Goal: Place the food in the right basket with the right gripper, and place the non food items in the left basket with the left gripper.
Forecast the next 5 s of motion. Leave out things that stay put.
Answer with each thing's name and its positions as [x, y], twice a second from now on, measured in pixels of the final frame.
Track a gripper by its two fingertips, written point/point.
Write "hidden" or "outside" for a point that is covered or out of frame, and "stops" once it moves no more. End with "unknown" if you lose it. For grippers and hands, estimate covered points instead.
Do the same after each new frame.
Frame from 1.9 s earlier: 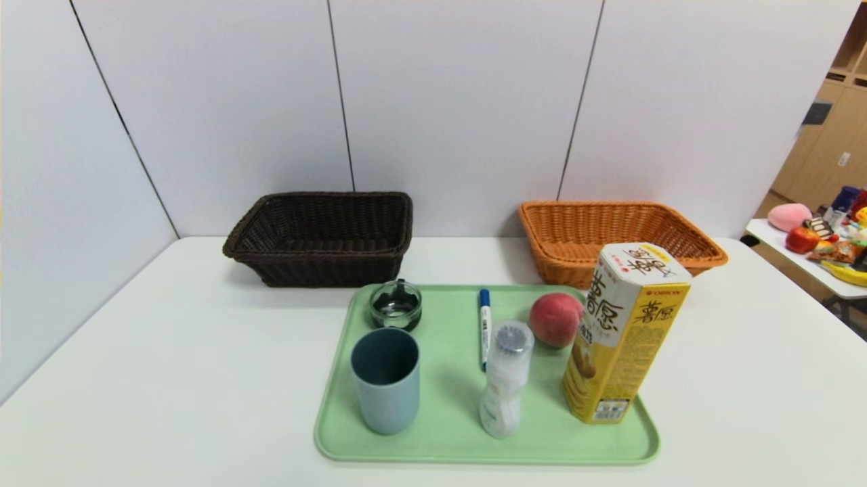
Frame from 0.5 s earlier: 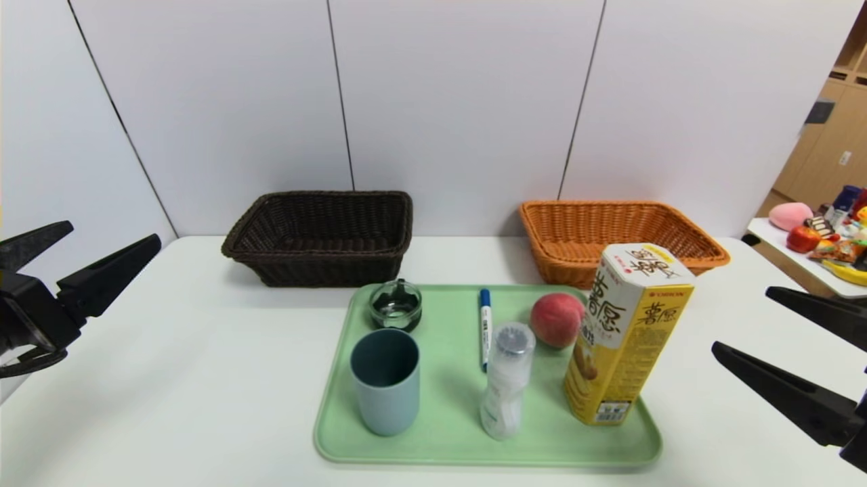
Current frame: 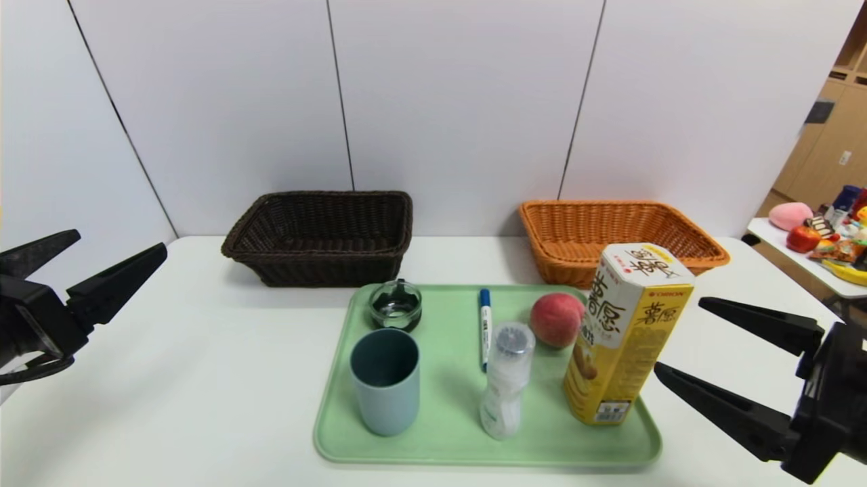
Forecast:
yellow chip box: [625, 333] [625, 333] [625, 333] [667, 270] [709, 208] [727, 170] [699, 182] [671, 194] [661, 199] stops
left gripper: [79, 234]/[165, 248] [63, 226]/[153, 242] [58, 229]/[148, 245] [53, 232]/[143, 249] [48, 236]/[138, 253] [47, 238]/[137, 256] [52, 239]/[142, 256] [58, 240]/[146, 257] stops
right gripper: [654, 367]/[699, 302] [590, 348]/[641, 297] [573, 348]/[631, 306] [614, 277]/[667, 246] [655, 206]/[702, 187] [677, 162]/[719, 152] [658, 175]/[698, 165] [639, 187]/[676, 178] [644, 189]/[684, 184] [662, 188]/[707, 186] [642, 212]/[689, 208]

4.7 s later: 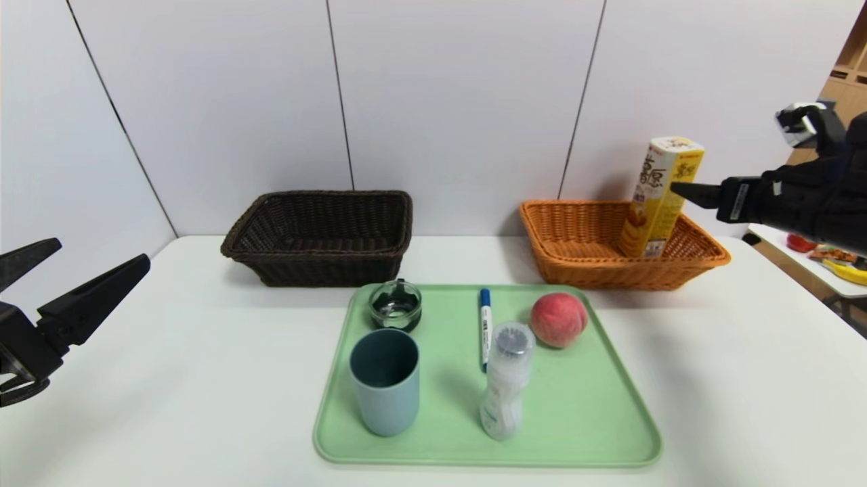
pink peach: [557, 319] [557, 319] [557, 319] [557, 319] [557, 319] [559, 312] [562, 304] [593, 201] [606, 175] [596, 214] [586, 230]
left gripper: [60, 242]/[148, 258] [54, 250]/[142, 268] [47, 258]/[135, 277] [44, 263]/[133, 284] [47, 271]/[135, 292] [47, 271]/[135, 292] [46, 269]/[135, 290] [43, 268]/[133, 289] stops
right gripper: [671, 187]/[718, 187] [617, 234]/[664, 226] [564, 281]/[610, 265] [533, 312]/[571, 285] [522, 319]/[560, 293] [524, 313]/[561, 289] [528, 307]/[563, 285] [553, 203]/[593, 190] [569, 177]/[608, 167] [564, 216]/[600, 205] [557, 232]/[593, 221]

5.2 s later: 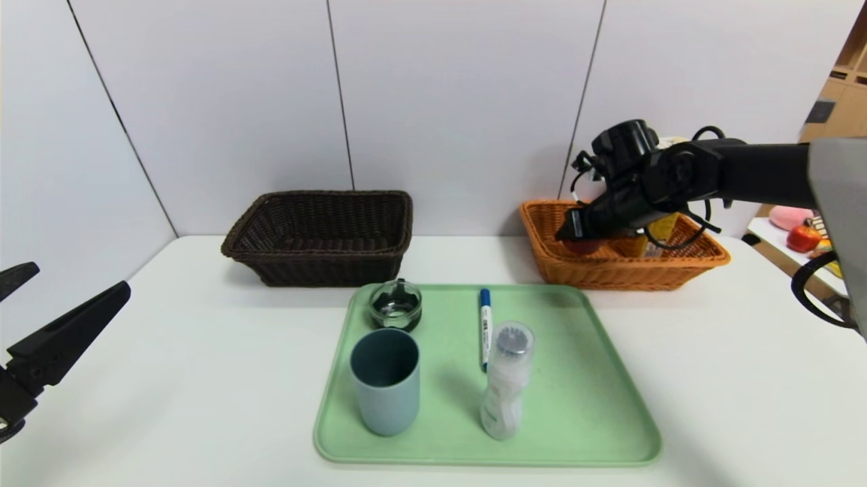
left gripper: [37, 265]/[129, 285] [36, 266]/[127, 285] [35, 266]/[126, 285] [35, 266]/[126, 285] [35, 273]/[125, 292] [34, 281]/[123, 300] [31, 291]/[119, 311] [24, 304]/[113, 326] [21, 314]/[110, 337] stops
right gripper: [555, 237]/[591, 225] [555, 237]/[596, 225] [555, 238]/[601, 225] [554, 228]/[603, 217] [579, 242]/[631, 226] [610, 261]/[667, 239] [638, 300]/[689, 295] [662, 365]/[690, 415] [643, 415]/[660, 455] [560, 441]/[583, 376] [509, 433]/[537, 354]

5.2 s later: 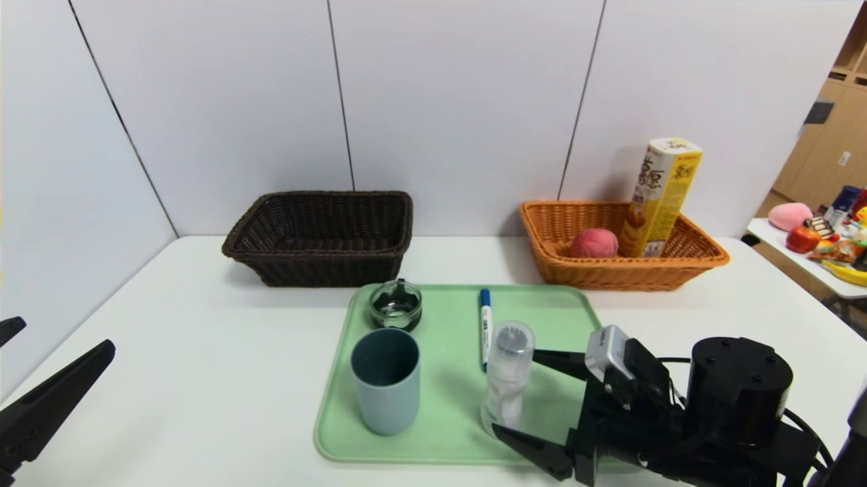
white bottle with clear cap: [505, 380] [506, 379] [512, 368] [508, 320] [481, 212] [429, 157] [382, 185] [370, 205] [370, 223] stops
left gripper: [24, 321]/[114, 344] [27, 325]/[115, 349] [28, 326]/[117, 350] [29, 327]/[117, 351] [30, 329]/[118, 352] [32, 333]/[120, 357] [37, 341]/[124, 366] [37, 344]/[124, 369] stops
right gripper: [492, 426]/[522, 352] [469, 403]/[504, 339] [474, 381]/[499, 346] [467, 332]/[486, 307] [437, 224]/[460, 206] [395, 170]/[424, 161] [359, 200]/[387, 193] [345, 211]/[383, 200] [339, 214]/[393, 199] [353, 171]/[410, 161] [419, 170]/[468, 159]

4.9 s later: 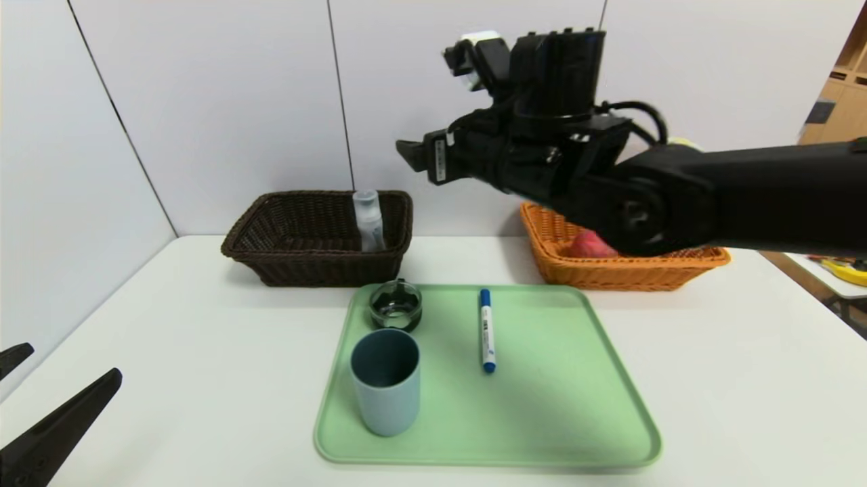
blue and white marker: [486, 330] [486, 330] [486, 330] [486, 330] [486, 330] [484, 331] [464, 291] [438, 230] [411, 169] [398, 168] [391, 193]
left gripper: [33, 346]/[121, 372] [33, 349]/[119, 376] [33, 353]/[120, 379] [34, 356]/[120, 382] [33, 356]/[120, 382] [32, 355]/[118, 381] [31, 358]/[118, 385] [31, 362]/[118, 389] [31, 367]/[118, 394] stops
right gripper: [396, 143]/[450, 135] [482, 242]/[517, 223] [468, 284]/[507, 262] [447, 322]/[491, 299] [447, 332]/[483, 312] [452, 336]/[478, 318] [439, 297]/[461, 283] [418, 237]/[438, 228] [396, 177]/[415, 172] [385, 178]/[402, 174] [378, 197]/[396, 193]

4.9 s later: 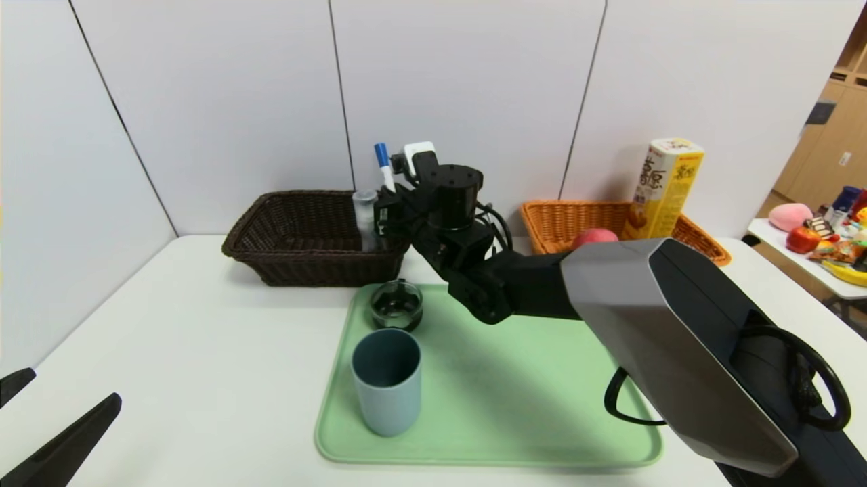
blue and white marker: [392, 187] [384, 235] [383, 243] stops
left gripper: [35, 371]/[119, 396] [35, 372]/[121, 398] [37, 372]/[122, 397] [45, 365]/[126, 395] [58, 349]/[135, 380] [102, 294]/[172, 322] [218, 266]/[279, 303] [286, 293]/[339, 349] [300, 319]/[352, 381] [328, 333]/[381, 390] [355, 347]/[411, 398]
right gripper: [378, 198]/[394, 193] [377, 194]/[407, 187] [379, 166]/[420, 161] [456, 116]/[504, 115] [584, 110]/[639, 107] [748, 203]/[792, 195] outside outside outside outside [832, 322]/[843, 296]

